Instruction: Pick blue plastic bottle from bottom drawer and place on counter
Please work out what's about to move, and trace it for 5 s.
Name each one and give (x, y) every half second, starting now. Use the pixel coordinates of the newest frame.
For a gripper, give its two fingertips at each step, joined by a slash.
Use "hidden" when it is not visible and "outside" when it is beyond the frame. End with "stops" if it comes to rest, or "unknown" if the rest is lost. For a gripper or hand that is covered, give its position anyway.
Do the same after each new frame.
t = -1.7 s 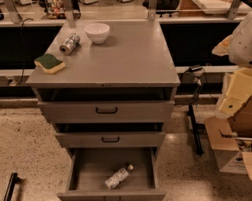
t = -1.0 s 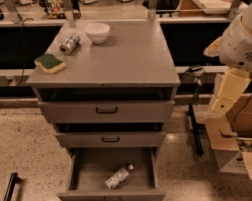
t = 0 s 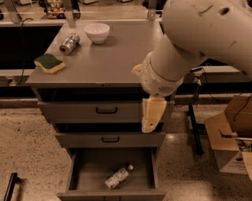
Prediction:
robot gripper with yellow fingers: (146, 132)/(133, 71) (140, 139)/(122, 85) (133, 147)/(111, 99) (136, 143)/(111, 99) (133, 142)/(108, 99) (127, 155)/(101, 116) (125, 165)/(100, 128) (124, 173)/(100, 137) (124, 180)/(102, 146) (124, 189)/(103, 157) (122, 197)/(105, 164)

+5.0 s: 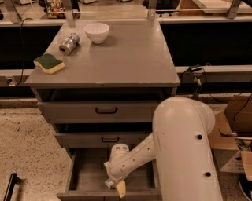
robot gripper with yellow fingers: (122, 197)/(105, 164) (122, 195)/(104, 164) (125, 192)/(105, 164) (126, 190)/(105, 165) (127, 190)/(106, 166) (128, 189)/(108, 167) (129, 189)/(109, 168) (128, 189)/(107, 165) (127, 188)/(108, 166) (127, 187)/(109, 167) (129, 187)/(109, 166)

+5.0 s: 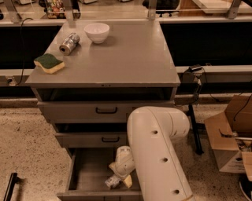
clear plastic bottle with blue-white label: (119, 177) (119, 177) (118, 177) (117, 176) (119, 174) (120, 174) (120, 174) (131, 167) (136, 158) (142, 151) (144, 151)
robot gripper with yellow fingers: (129, 187)/(109, 166) (126, 184)/(108, 165) (123, 184)/(109, 168) (122, 183)/(112, 171) (123, 180)/(113, 168) (124, 181)/(113, 169) (126, 181)/(113, 169) (135, 175)/(123, 162) (141, 165)/(129, 151) (148, 159)/(135, 144) (150, 159)/(137, 144)

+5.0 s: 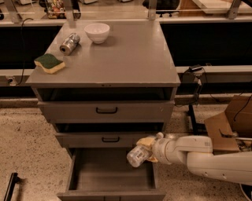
clear plastic bottle with blue-white label: (144, 151) (138, 147) (131, 144) (127, 137) (132, 124) (133, 99) (129, 77) (123, 59) (124, 55) (125, 56) (127, 58)
robot gripper with yellow fingers: (150, 159)/(137, 144) (143, 155)/(131, 139) (137, 153)/(124, 136) (135, 147)/(120, 130) (139, 134)/(122, 117) (141, 110)/(123, 92) (137, 87)/(118, 69) (130, 69)/(112, 51) (129, 66)/(113, 48) (130, 67)/(116, 49) (132, 69)/(119, 50)

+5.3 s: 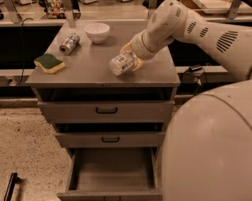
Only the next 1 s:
clear plastic bottle with blue-white label: (128, 60) (123, 58) (109, 56)
robot gripper with yellow fingers: (133, 70)/(120, 51) (133, 72)/(117, 47) (138, 77)/(111, 37)

